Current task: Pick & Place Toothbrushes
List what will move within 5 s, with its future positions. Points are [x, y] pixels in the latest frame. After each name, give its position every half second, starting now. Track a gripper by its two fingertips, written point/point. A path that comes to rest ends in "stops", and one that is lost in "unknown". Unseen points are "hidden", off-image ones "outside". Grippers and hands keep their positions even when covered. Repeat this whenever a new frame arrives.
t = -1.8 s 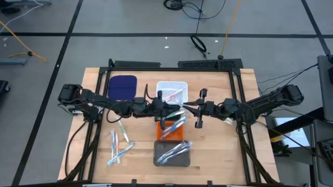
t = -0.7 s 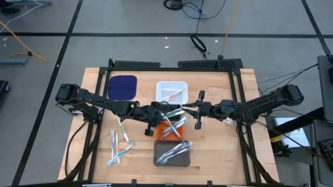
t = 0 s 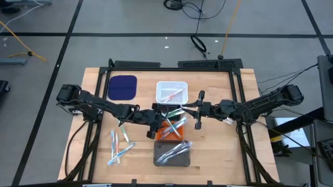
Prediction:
green wrapped toothbrush: [172, 126] [173, 127] [174, 127] [174, 122] [174, 116] stops
robot's left gripper: [167, 118]/[166, 126] [170, 121]/[168, 128] [173, 122]/[170, 127] [172, 123]/[171, 123] [173, 116]/[173, 116] [173, 111]/[173, 112] [172, 109]/[173, 114] [154, 110]/[156, 115] [129, 114]/[133, 118] [119, 124]/[124, 125] [119, 125]/[124, 126]

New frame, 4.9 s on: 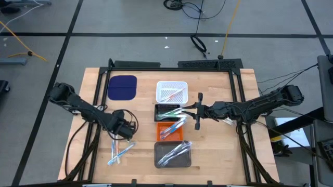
green wrapped toothbrush: [123, 130] [124, 130] [126, 125] [134, 114] [146, 112] [158, 110] [164, 110] [167, 110] [166, 110] stops
robot's left gripper: [119, 126]/[124, 126] [121, 128]/[125, 128] [125, 124]/[125, 124] [139, 112]/[139, 112] [153, 109]/[154, 109] [162, 111]/[162, 111] [165, 110]/[165, 111] [168, 112]/[169, 112] [167, 109]/[168, 111] [157, 108]/[157, 110] [155, 111]/[155, 113]
robot's right gripper: [182, 110]/[182, 108] [182, 111]/[182, 108] [182, 111]/[182, 108] [181, 116]/[181, 114] [174, 113]/[174, 111] [168, 113]/[167, 108] [168, 110]/[167, 103] [168, 107]/[168, 103] [167, 106]/[167, 105] [166, 104]/[166, 104] [162, 105]/[162, 105]

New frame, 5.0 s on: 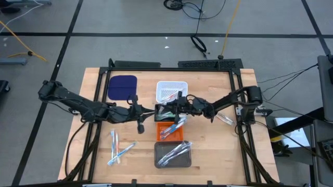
green wrapped toothbrush: [164, 108] [167, 108] [170, 109] stops
gray wrapped toothbrush: [221, 115] [221, 115] [221, 115] [221, 115] [221, 115] [221, 115] [221, 115] [221, 115] [221, 115] [220, 114] [214, 109]
robot's right gripper: [162, 105]/[162, 105] [162, 106]/[162, 106] [161, 109]/[163, 104] [164, 107]/[167, 98] [179, 108]/[181, 100] [197, 111]/[200, 105] [213, 109]/[216, 104] [218, 110]/[221, 105] [215, 111]/[218, 107] [215, 109]/[215, 109] [208, 105]/[208, 105]

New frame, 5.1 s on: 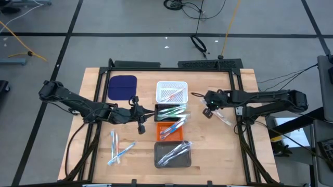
gray wrapped toothbrush: [212, 108] [187, 101] [178, 105] [176, 105] [174, 105] [173, 105] [172, 108] [171, 113] [167, 130] [165, 142] [168, 146]
robot's left gripper: [155, 112]/[156, 114] [157, 108]/[158, 110] [166, 110]/[166, 113] [171, 106]/[173, 112] [172, 103]/[174, 110] [173, 108]/[173, 109] [173, 109]/[173, 109] [168, 113]/[168, 113] [163, 136]/[163, 136] [164, 147]/[164, 147] [167, 155]/[167, 155]
robot's right gripper: [206, 105]/[206, 105] [186, 103]/[186, 102] [179, 101]/[179, 101] [174, 103]/[174, 103] [174, 103]/[174, 103] [174, 103]/[174, 103] [174, 104]/[174, 104] [178, 110]/[178, 105] [180, 113]/[180, 108] [181, 108]/[181, 104] [183, 105]/[183, 100]

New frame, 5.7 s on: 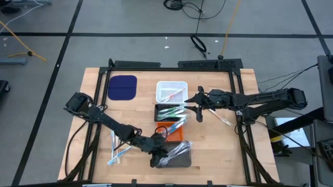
blue wrapped toothbrush: [121, 154] [121, 154] [121, 154] [121, 154] [121, 154] [121, 153] [121, 153] [129, 146] [141, 136] [154, 123] [160, 117]
robot's left gripper: [168, 153]/[168, 156] [163, 149]/[163, 154] [133, 139]/[137, 143] [129, 140]/[132, 144] [128, 144]/[131, 147] [128, 145]/[131, 148] [128, 147]/[129, 148] [134, 142]/[134, 142] [149, 132]/[149, 132] [159, 118]/[159, 118] [164, 114]/[164, 114]
robot's right gripper: [184, 107]/[185, 102] [184, 105]/[185, 100] [185, 105]/[185, 100] [185, 105]/[185, 101] [185, 105]/[186, 101] [185, 105]/[186, 101] [185, 105]/[186, 101] [185, 105]/[186, 101] [182, 107]/[182, 103] [172, 112]/[171, 107] [167, 112]/[166, 108]

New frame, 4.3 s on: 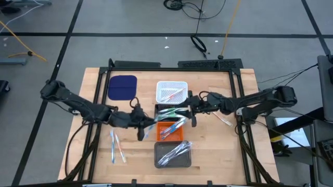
blue wrapped toothbrush: [152, 126] [158, 118] [163, 116] [165, 116] [165, 118] [166, 125] [163, 128] [164, 129] [166, 129] [169, 129] [172, 130]
robot's left gripper: [156, 122]/[156, 122] [162, 115]/[162, 115] [167, 112]/[167, 112] [168, 112]/[168, 113] [165, 113]/[166, 118] [162, 115]/[162, 120] stops
robot's right gripper: [175, 112]/[174, 107] [168, 112]/[168, 107] [166, 112]/[166, 108] [166, 111]/[166, 111] [166, 113]/[166, 112] [168, 121]/[168, 120] [163, 123]/[163, 123] [163, 126]/[163, 125] [163, 129]/[163, 123] [168, 127]/[167, 120] [175, 126]/[176, 119]

